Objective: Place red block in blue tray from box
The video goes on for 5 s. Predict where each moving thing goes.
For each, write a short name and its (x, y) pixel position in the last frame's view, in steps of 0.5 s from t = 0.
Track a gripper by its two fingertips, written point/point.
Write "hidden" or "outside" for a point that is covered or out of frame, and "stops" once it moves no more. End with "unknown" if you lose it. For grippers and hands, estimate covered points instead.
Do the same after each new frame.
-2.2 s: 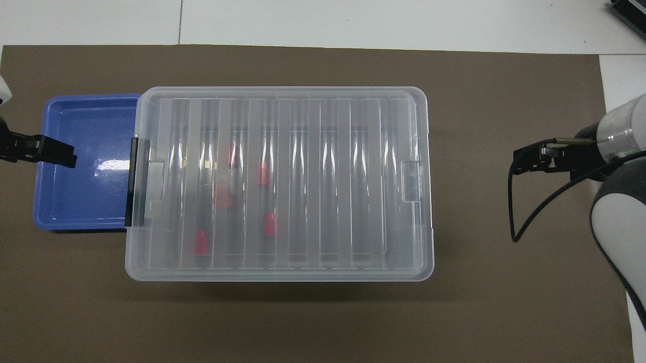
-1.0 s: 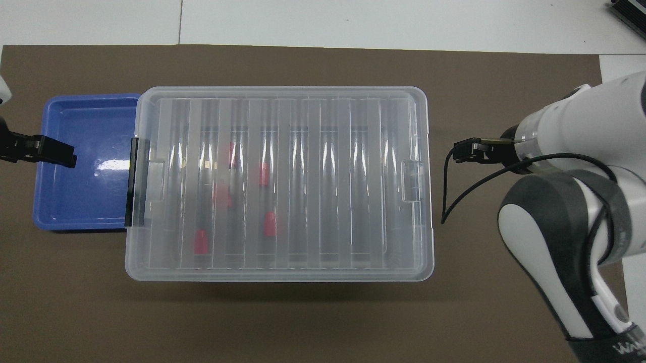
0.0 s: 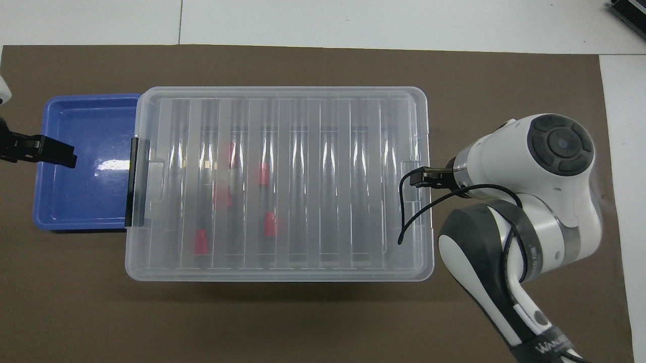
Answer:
clear ribbed plastic lid: (282, 183) (322, 181) (346, 181) (363, 181) (378, 181) (388, 181) stops
robot's left gripper: (69, 160)/(13, 156) (69, 160)/(13, 156) (69, 160)/(13, 156) (69, 160)/(13, 156) (72, 160)/(17, 155) (107, 156)/(51, 155) (126, 150)/(70, 153) (176, 155)/(127, 165) (219, 172)/(178, 184) (222, 172)/(185, 184) (225, 171)/(190, 182)
robot's right gripper: (461, 186)/(420, 182) (498, 179)/(457, 179) (522, 175)/(482, 178) (540, 174)/(500, 177) (559, 177)/(517, 178) (567, 179)/(526, 179) (573, 178)/(531, 178) (575, 173)/(527, 172) (589, 168)/(536, 164) stops

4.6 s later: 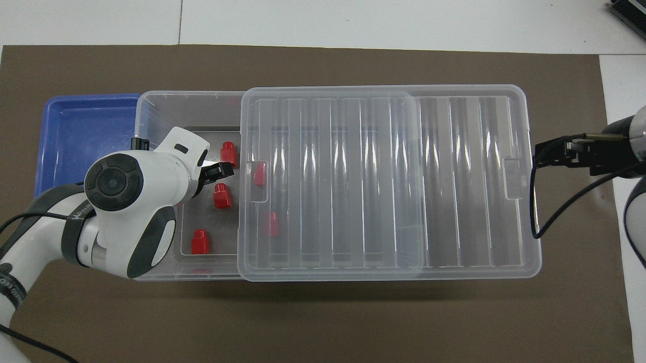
clear ribbed plastic lid: (388, 181) (388, 181) (388, 181) (388, 181) (388, 181) (388, 181) (388, 181) (388, 181) (364, 182) (335, 183) (304, 183)
red block: (222, 197) (222, 197) (222, 197) (222, 197) (219, 197) (197, 187) (150, 171) (69, 157) (74, 156) (88, 159) (94, 162)
robot's left gripper: (222, 171)/(185, 183) (227, 172)/(192, 183) (233, 185)/(199, 195) (231, 192)/(202, 200) (223, 195)/(210, 199) (212, 184)/(199, 188) (167, 169)/(150, 173) (73, 153)/(54, 154) (87, 155)/(71, 155) (92, 160)/(78, 160) (100, 162)/(87, 161)
robot's right gripper: (589, 169)/(537, 163) (589, 169)/(537, 163) (589, 169)/(537, 163) (590, 169)/(537, 163) (590, 169)/(537, 163) (575, 169)/(547, 165) (557, 158)/(557, 158) (545, 165)/(545, 165) (519, 167)/(518, 167) (481, 170)/(481, 170) (449, 178)/(449, 178)

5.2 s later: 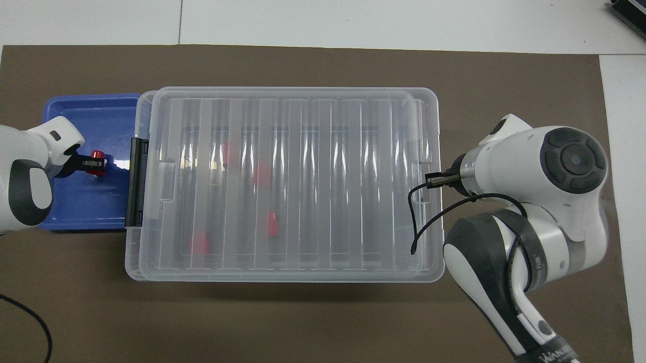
robot's left gripper: (100, 164)/(87, 163) (100, 165)/(86, 163) (107, 162)/(80, 159) (94, 144)/(54, 138) (54, 151)/(6, 145) (55, 178)/(4, 168) (55, 175)/(3, 163) (43, 173)/outside (56, 170)/(4, 158) stops
robot's right gripper: (443, 179)/(442, 179) (439, 179)/(439, 179) (469, 177)/(467, 177) (532, 175)/(497, 173) (586, 160)/(534, 155) (593, 159)/(540, 153) stops

